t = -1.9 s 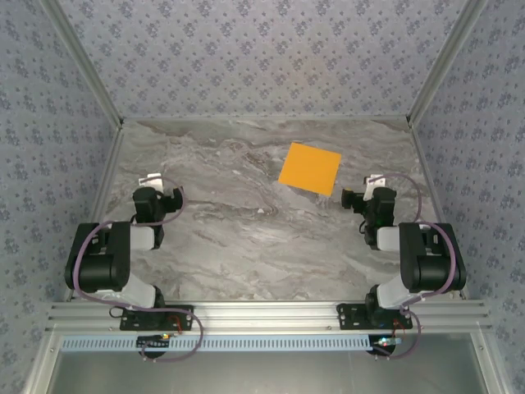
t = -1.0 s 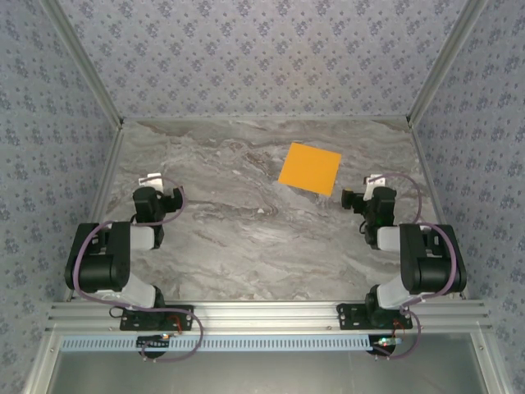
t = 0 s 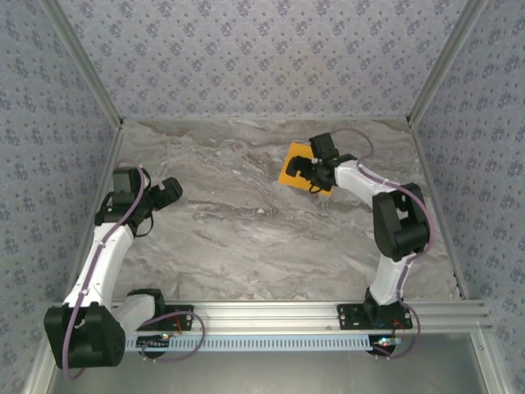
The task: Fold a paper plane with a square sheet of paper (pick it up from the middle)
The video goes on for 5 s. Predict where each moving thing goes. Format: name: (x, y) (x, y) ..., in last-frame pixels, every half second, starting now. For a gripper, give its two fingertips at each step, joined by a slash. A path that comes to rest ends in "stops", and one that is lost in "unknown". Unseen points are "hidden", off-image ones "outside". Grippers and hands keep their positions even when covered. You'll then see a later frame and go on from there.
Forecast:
orange square paper sheet: (310, 168) (310, 168) (304, 187) (297, 223) (299, 228) (299, 228) (299, 228) (299, 228) (295, 227) (285, 224) (276, 221)
robot's left gripper: (150, 201)/(175, 187) (152, 202)/(177, 188) (154, 203)/(178, 189) (160, 206)/(184, 192) (189, 224)/(210, 209) (203, 227)/(225, 214) (204, 229)/(226, 215) (205, 230)/(227, 216) (206, 231)/(227, 217) (209, 230)/(230, 215) (216, 228)/(232, 211)
robot's right gripper: (292, 171)/(316, 181) (283, 166)/(304, 177) (280, 180)/(302, 189) (274, 237)/(300, 239) (285, 219)/(314, 220) (286, 224)/(311, 222) (292, 225)/(311, 223) (288, 224)/(313, 221) (285, 229)/(308, 226) (291, 226)/(299, 226) (264, 216)/(268, 219)

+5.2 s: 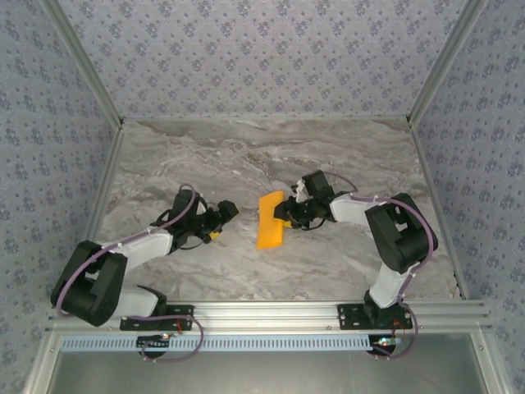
orange square paper sheet: (272, 220) (278, 223) (282, 224) stops
robot's left gripper: (222, 229)/(237, 213) (240, 226)/(254, 214) (253, 222)/(266, 214) (254, 219)/(266, 212) (260, 220)/(266, 217) (271, 220)/(271, 220) (270, 222)/(270, 222) (259, 218)/(260, 217) (265, 219)/(265, 219) (271, 220)/(271, 220) (272, 221)/(273, 221)
robot's right gripper: (271, 218)/(276, 222) (279, 222)/(293, 227) (286, 224)/(301, 228) (286, 224)/(302, 229) (285, 226)/(303, 230) stops

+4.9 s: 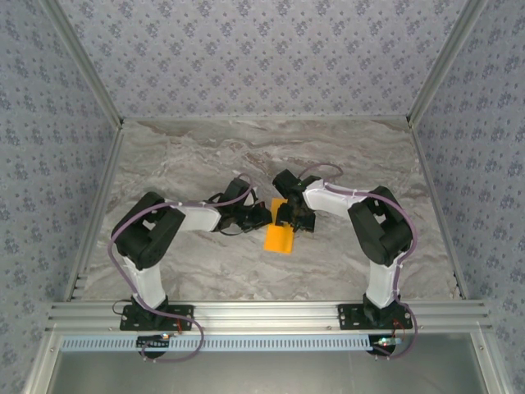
robot's left gripper: (272, 221)/(273, 221) (273, 221)/(273, 221) (272, 223)/(272, 223) (270, 224)/(270, 224) (270, 224)/(270, 224) (270, 224)/(270, 224) (270, 224)/(270, 224) (269, 225)/(270, 225) (269, 223)/(269, 223) (256, 212)/(257, 211) (256, 213)/(257, 212)
robot's right gripper: (284, 228)/(303, 232) (284, 228)/(303, 232) (284, 228)/(304, 233) (284, 224)/(303, 230) (285, 213)/(297, 217) (283, 218)/(298, 222) (284, 220)/(297, 223) stops

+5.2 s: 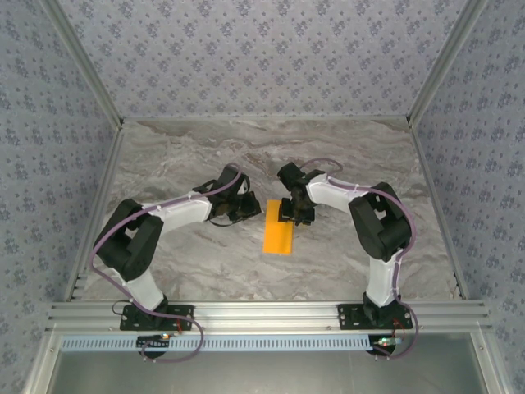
robot's left gripper: (258, 212)/(259, 211) (263, 219)/(263, 218) (271, 221)/(271, 221) (271, 223)/(271, 223) (270, 225)/(271, 225) (269, 226)/(269, 226) stops
robot's right gripper: (284, 222)/(298, 224) (284, 223)/(298, 224) (284, 223)/(298, 225) (284, 224)/(299, 225) (284, 224)/(299, 226) (284, 221)/(298, 223) (285, 214)/(288, 215) (281, 226)/(281, 227) (302, 229)/(302, 229) (282, 217)/(282, 217) (302, 213)/(302, 214)

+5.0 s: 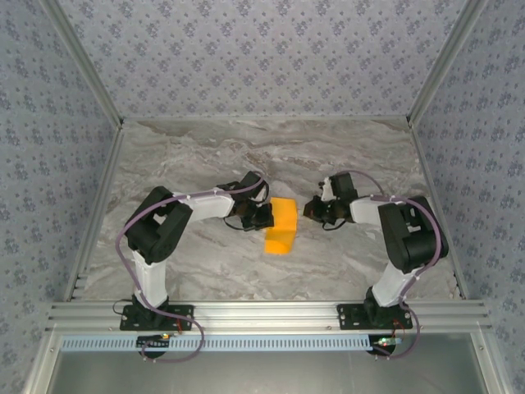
orange square paper sheet: (281, 225) (281, 225) (281, 226) (281, 226) (281, 227) (281, 227) (281, 228) (281, 229) (281, 229) (281, 229) (265, 222)
robot's left gripper: (269, 229)/(270, 229) (269, 229)/(270, 229) (269, 229)/(270, 229) (269, 229)/(270, 229) (269, 230)/(269, 230) (270, 230)/(270, 230) (270, 230)/(270, 230) (270, 231)/(270, 230) (270, 230)/(270, 230) (270, 227)/(271, 227) (250, 220)/(251, 220)
robot's right gripper: (302, 213)/(302, 213) (285, 208)/(286, 208) (306, 199)/(307, 199) (287, 225)/(288, 225) (287, 237)/(287, 237) (293, 243)/(293, 243) (282, 244)/(283, 244) (292, 259)/(292, 259) (281, 245)/(281, 245) (287, 260)/(288, 260) (291, 219)/(292, 219)

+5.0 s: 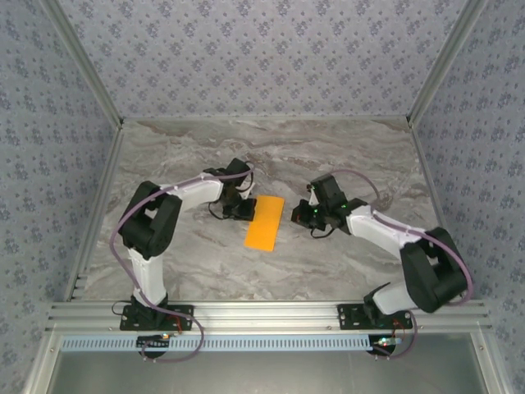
robot's left gripper: (250, 220)/(251, 220) (259, 218)/(260, 218) (271, 229)/(271, 229) (270, 234)/(270, 234) (270, 235)/(270, 235) (270, 235)/(270, 235) (270, 235)/(270, 235) (271, 234)/(271, 234) (280, 224)/(280, 224) (278, 231)/(278, 231) (276, 244)/(277, 244)
robot's right gripper: (292, 219)/(292, 219) (275, 221)/(275, 221) (274, 222)/(274, 223) (274, 222)/(274, 222) (276, 220)/(277, 220) (283, 206)/(283, 206) (289, 188)/(289, 189) (279, 205)/(280, 205) stops

